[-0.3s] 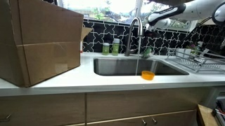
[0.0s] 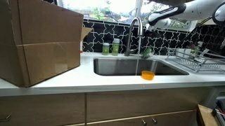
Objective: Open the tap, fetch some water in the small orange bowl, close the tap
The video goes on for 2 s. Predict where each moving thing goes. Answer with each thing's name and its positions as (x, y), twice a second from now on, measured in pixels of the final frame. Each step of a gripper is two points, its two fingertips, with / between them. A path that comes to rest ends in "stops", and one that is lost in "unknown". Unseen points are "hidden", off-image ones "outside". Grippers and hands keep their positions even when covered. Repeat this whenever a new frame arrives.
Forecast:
gripper: (141, 46)/(140, 47) (138, 46)/(135, 46) (140, 45)/(137, 46) (149, 42)/(147, 43) (160, 39)/(159, 38)

